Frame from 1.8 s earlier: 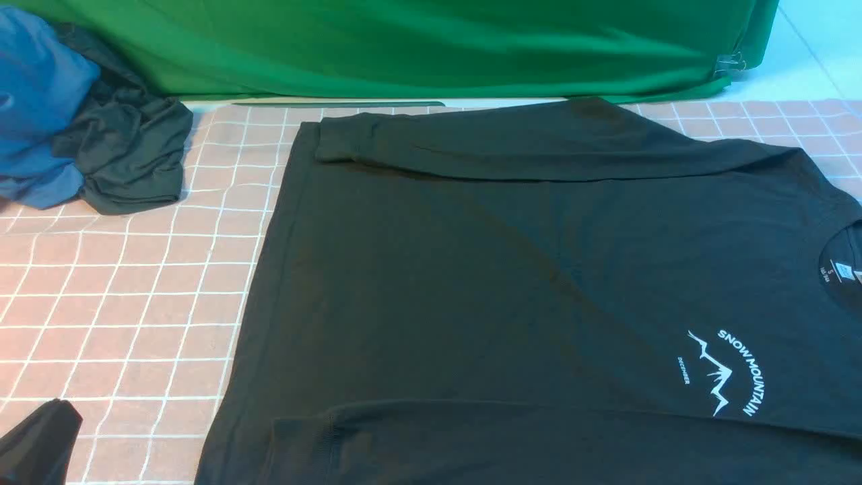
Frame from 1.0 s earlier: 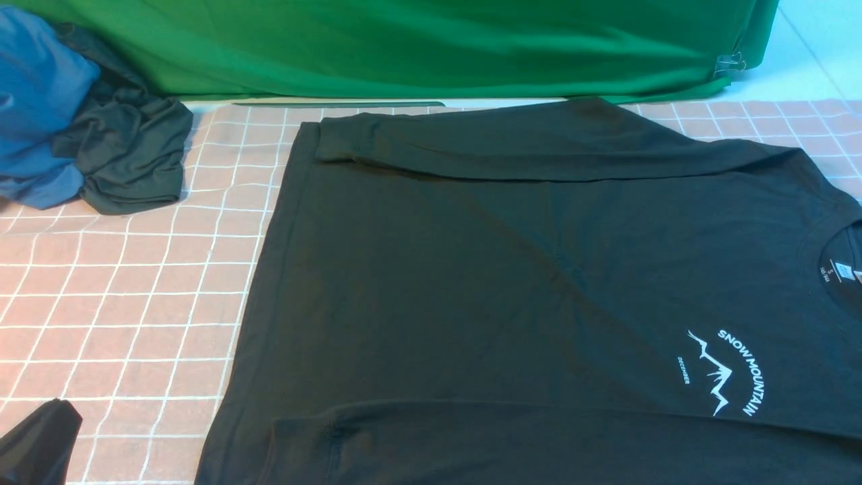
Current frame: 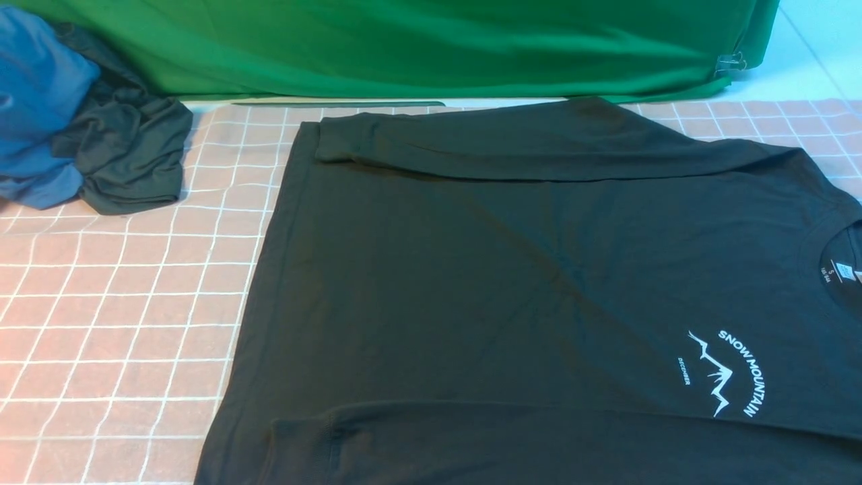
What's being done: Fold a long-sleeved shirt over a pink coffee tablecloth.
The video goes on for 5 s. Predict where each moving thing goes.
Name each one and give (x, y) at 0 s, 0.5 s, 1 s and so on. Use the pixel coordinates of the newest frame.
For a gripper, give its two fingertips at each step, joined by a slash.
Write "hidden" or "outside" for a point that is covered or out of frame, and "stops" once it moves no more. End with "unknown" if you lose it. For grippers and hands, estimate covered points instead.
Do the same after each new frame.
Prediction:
robot's left gripper: outside (118, 326)/(120, 325) (238, 452)/(240, 452) (271, 417)/(273, 417) (260, 409)/(314, 417) (286, 422)/(314, 426) (297, 427)/(300, 427) (311, 297)/(315, 298) (332, 271)/(335, 272) (325, 234)/(328, 235) (319, 237)/(322, 238)
robot's right gripper: outside outside (860, 335)/outside (854, 341)/(859, 340) (851, 333)/(856, 331) (846, 333)/(853, 330) (844, 332)/(853, 329) (842, 329)/(851, 326) (839, 316)/(848, 313) stops

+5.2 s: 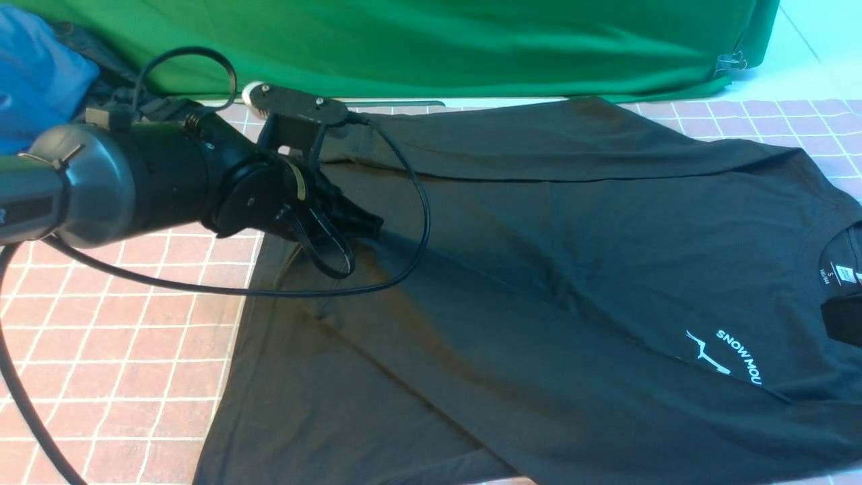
robot's left gripper: (328, 218)/(332, 219) (287, 169)/(319, 167) (308, 87)/(316, 83) (311, 146)/(349, 129) (312, 152)/(348, 139) (332, 119)/(333, 119) (323, 89)/(324, 88) (325, 105)/(326, 104) (348, 135)/(350, 135) (304, 257)/(306, 257) (300, 342)/(302, 342)
robot's right gripper: (835, 314)/(850, 309) (834, 314)/(850, 309) (833, 313)/(850, 308) (832, 313)/(850, 308) (831, 310)/(850, 305) (831, 310)/(850, 305) (831, 310)/(850, 305) (846, 305)/outside (846, 302)/outside (844, 291)/outside (842, 291)/outside

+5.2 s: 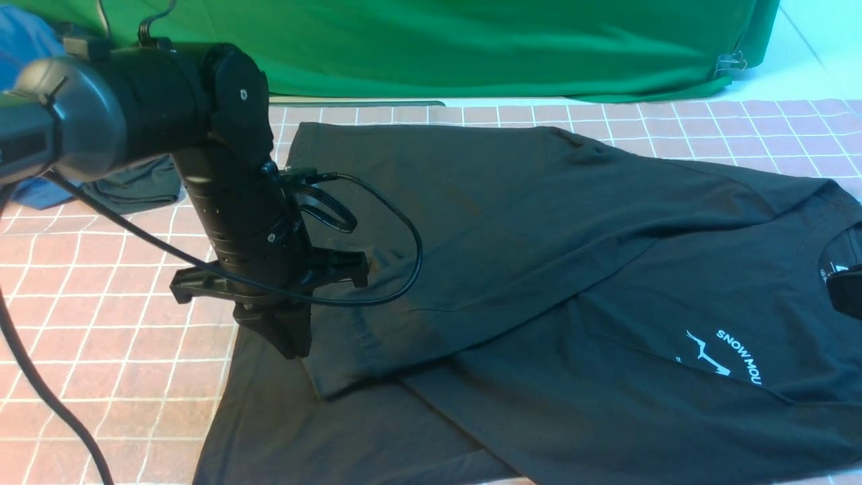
dark long-sleeved shirt: (539, 315) (539, 315) (539, 315) (538, 315) (536, 313) (530, 308) (526, 302) stops
robot's left gripper: (296, 348)/(303, 348) (279, 254)/(332, 252) (315, 235)/(363, 234) (337, 247)/(347, 248) (333, 209)/(336, 210) (338, 180)/(342, 181) (325, 164)/(330, 165) (243, 187)/(280, 190) (227, 402)/(231, 401) (167, 466)/(240, 446) (205, 476)/(213, 475)
robot's right gripper: (841, 287)/outside (841, 284)/outside (840, 282)/outside (839, 281)/outside (838, 278)/outside (838, 276)/outside (837, 276)/outside (839, 284)/outside (845, 295)/outside (845, 293)/outside (848, 314)/outside

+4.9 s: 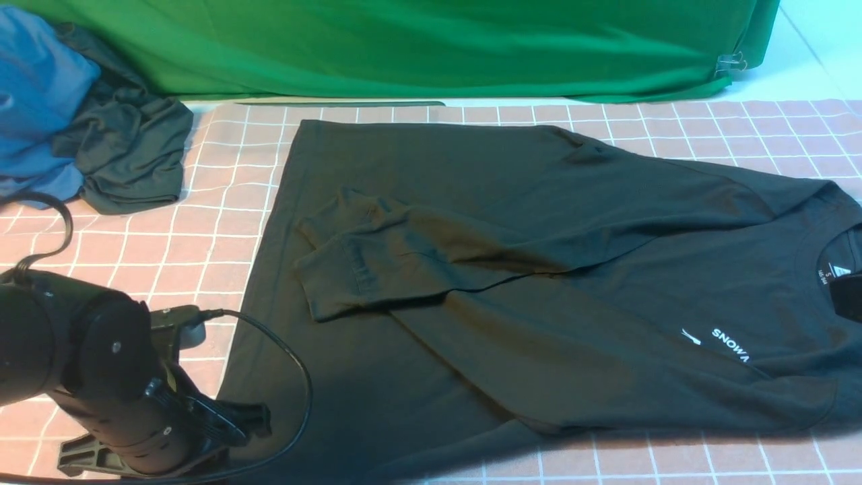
robot's left gripper: (188, 482)/(222, 476) (187, 461)/(192, 461) (185, 452)/(189, 451) (187, 447)/(191, 447) (192, 443)/(197, 442) (192, 443)/(197, 442) (196, 440)/(201, 439) (199, 434)/(204, 433) (185, 447)/(189, 446) (174, 463)/(179, 462) (172, 468)/(177, 467)
robot's right gripper: (844, 292)/outside (856, 430)/outside (789, 455)/(850, 461) (754, 416)/(821, 426) (774, 371)/(791, 373) (794, 382)/(798, 382) (694, 414)/(730, 424) (661, 400)/(705, 412) (701, 435)/(707, 436) (735, 447)/(745, 447) (847, 442)/outside

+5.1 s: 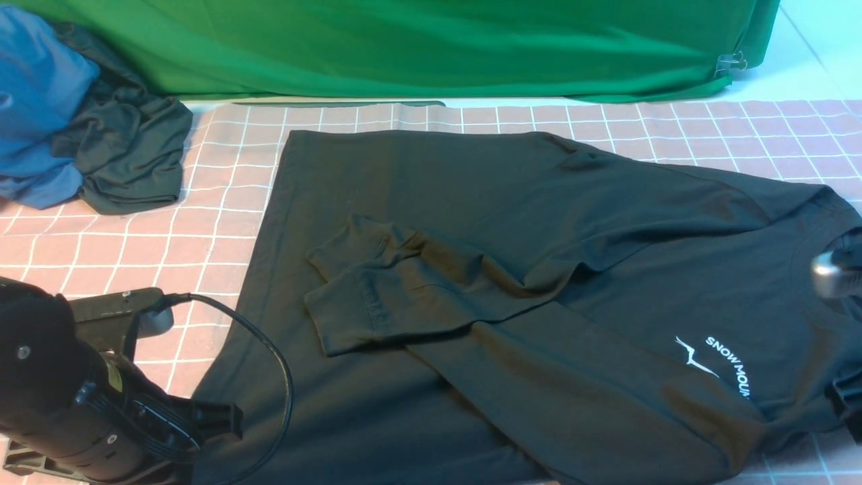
dark long-sleeved shirt: (524, 318) (525, 318) (530, 318) (535, 295) (541, 267) (547, 238) (558, 220) stops
robot's left gripper: (172, 469)/(177, 468) (179, 463)/(183, 463) (187, 449)/(191, 448) (162, 380)/(167, 379) (214, 285)/(218, 284) (246, 152)/(249, 150) (291, 141)/(294, 140) (294, 144)/(297, 143) (285, 142)/(288, 141) (283, 150)/(286, 149) (286, 150)/(288, 149)
robot's right gripper: (859, 427)/outside (840, 391)/outside (839, 424)/(850, 428) outside outside outside (821, 171)/(829, 172) (774, 126)/(822, 127) (634, 144)/(637, 143) (612, 199)/(615, 199) (607, 195)/(610, 195)

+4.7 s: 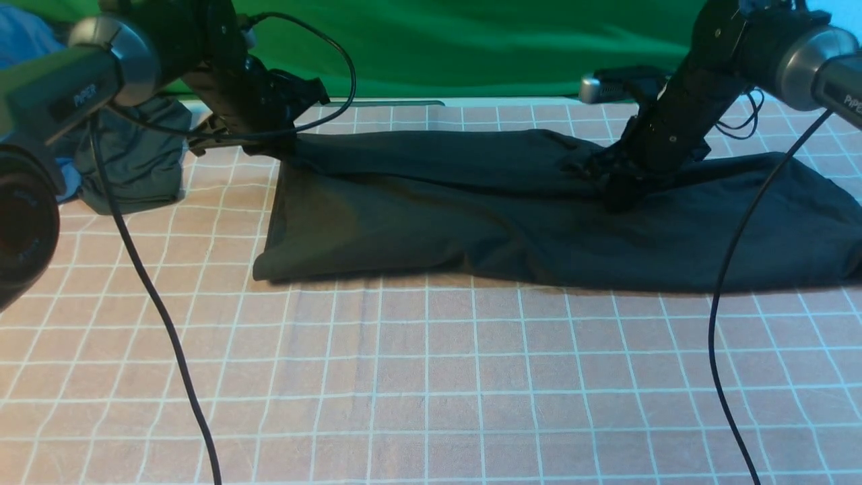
robot's left gripper: (284, 150)/(287, 149) (286, 150)/(288, 149) (286, 150)/(288, 149) (286, 150)/(288, 149) (287, 146)/(290, 145) (288, 145)/(291, 144) (290, 130)/(293, 129) (275, 122)/(278, 121) (283, 120)/(288, 119) (236, 100)/(270, 94) (242, 193)/(243, 193)
robot's right gripper: (611, 204)/(614, 203) (602, 164)/(605, 163) (611, 138)/(613, 138) (619, 133)/(627, 128) (604, 145)/(623, 131) (606, 146)/(614, 140) (607, 131)/(611, 128) (607, 114)/(610, 112) (605, 112)/(610, 110) (614, 57)/(636, 48) (747, 67)/(751, 65)

